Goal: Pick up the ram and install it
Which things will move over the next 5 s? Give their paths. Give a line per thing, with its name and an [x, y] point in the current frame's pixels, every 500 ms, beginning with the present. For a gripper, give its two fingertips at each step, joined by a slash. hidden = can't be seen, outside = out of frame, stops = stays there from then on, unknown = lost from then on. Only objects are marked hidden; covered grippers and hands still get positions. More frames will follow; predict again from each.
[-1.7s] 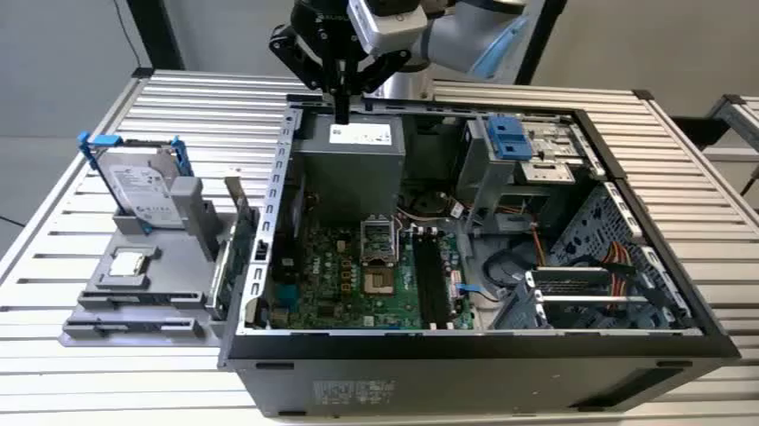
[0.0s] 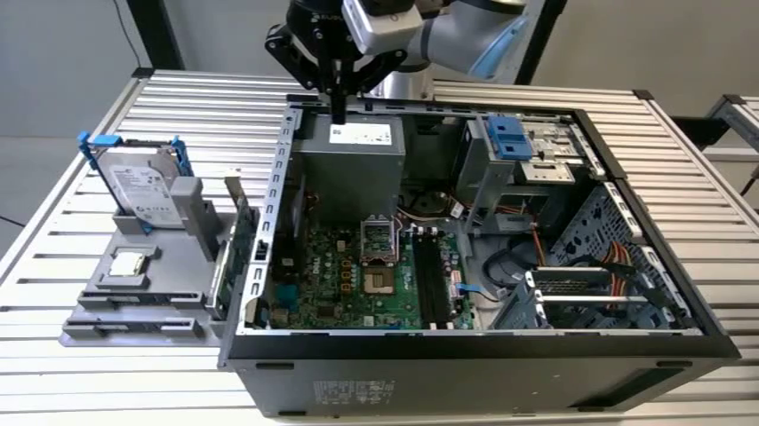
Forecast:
gripper: [340, 119]/[340, 119] [339, 119]/[339, 119] [336, 119]/[336, 119] [331, 119]/[331, 119] [325, 119]/[325, 119] [320, 119]/[320, 119] [315, 118]/[315, 118] [308, 118]/[308, 118] [302, 118]/[302, 118] [297, 118]/[297, 118] [291, 118]/[291, 118]

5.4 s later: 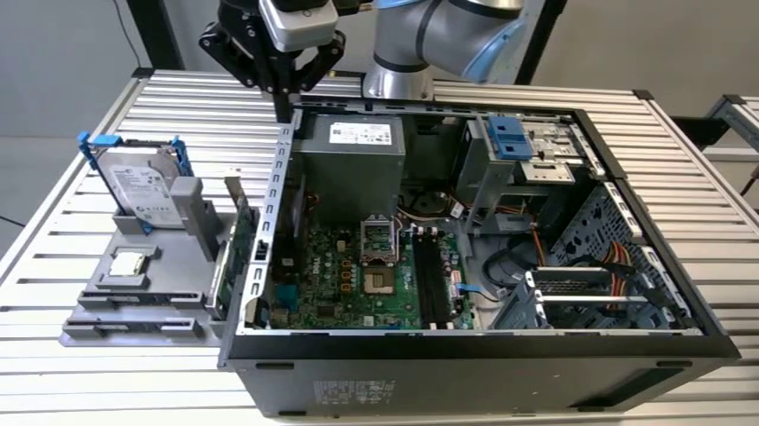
gripper: [287, 118]/[287, 118] [282, 117]/[282, 117] [278, 117]/[278, 117] [272, 117]/[272, 117] [267, 117]/[267, 117] [261, 117]/[261, 117] [253, 117]/[253, 117] [247, 116]/[247, 116] [242, 116]/[242, 116] [235, 116]/[235, 116] [226, 116]/[226, 116]

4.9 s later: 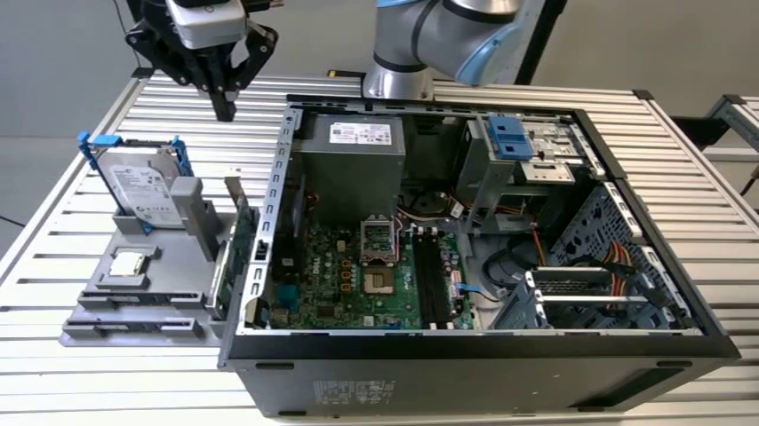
gripper: [228, 116]/[228, 116] [219, 115]/[219, 115] [211, 115]/[211, 115] [201, 115]/[201, 115] [194, 115]/[194, 115] [186, 114]/[186, 114] [180, 114]/[180, 114] [174, 114]/[174, 114] [169, 114]/[169, 114] stops

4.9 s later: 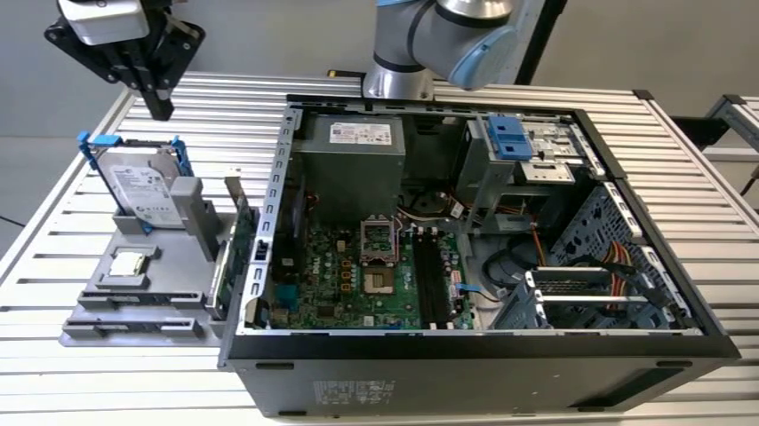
gripper: [165, 114]/[165, 114] [157, 113]/[157, 113] [148, 113]/[148, 113] [140, 113]/[140, 113] [136, 113]/[136, 113] [136, 114]/[136, 114] [133, 116]/[133, 116] [130, 120]/[130, 120] [128, 122]/[128, 122] stops

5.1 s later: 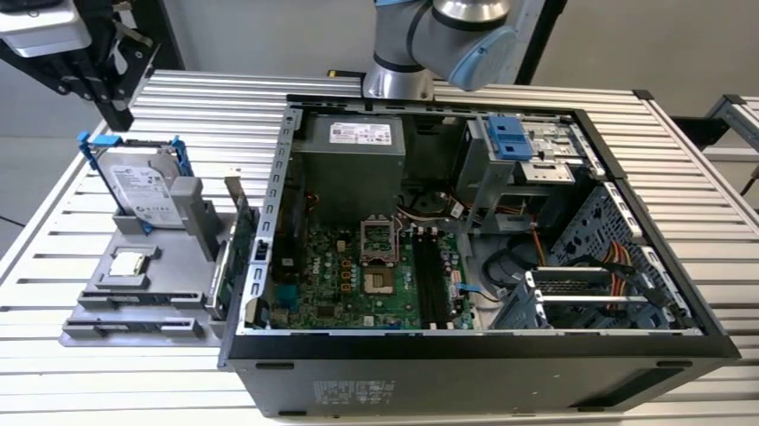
gripper: [125, 125]/[125, 125] [124, 126]/[124, 126] [122, 127]/[122, 127] [121, 129]/[121, 129] [119, 131]/[119, 131] [117, 133]/[117, 133] [115, 136]/[115, 136] [113, 138]/[113, 138] [110, 142]/[110, 142] [107, 146]/[107, 146] [105, 150]/[105, 150]

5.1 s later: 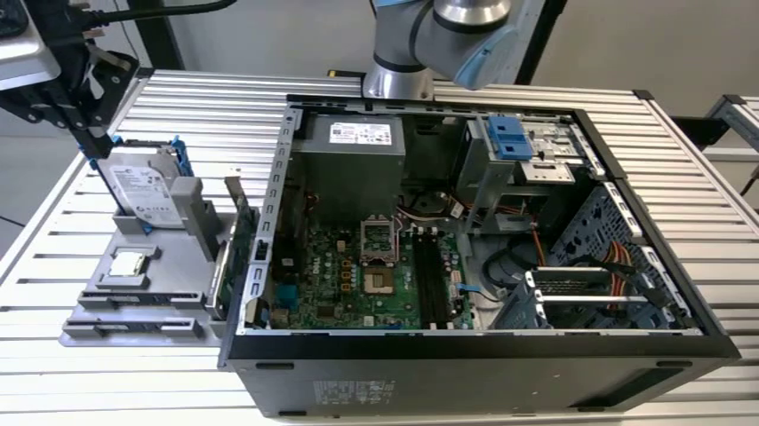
gripper: [104, 151]/[104, 151] [102, 155]/[102, 155] [99, 160]/[99, 160] [95, 166]/[95, 166] [89, 173]/[89, 173] [83, 179]/[83, 179] [77, 186]/[77, 186] [71, 194]/[71, 194] [66, 200]/[66, 200] stops

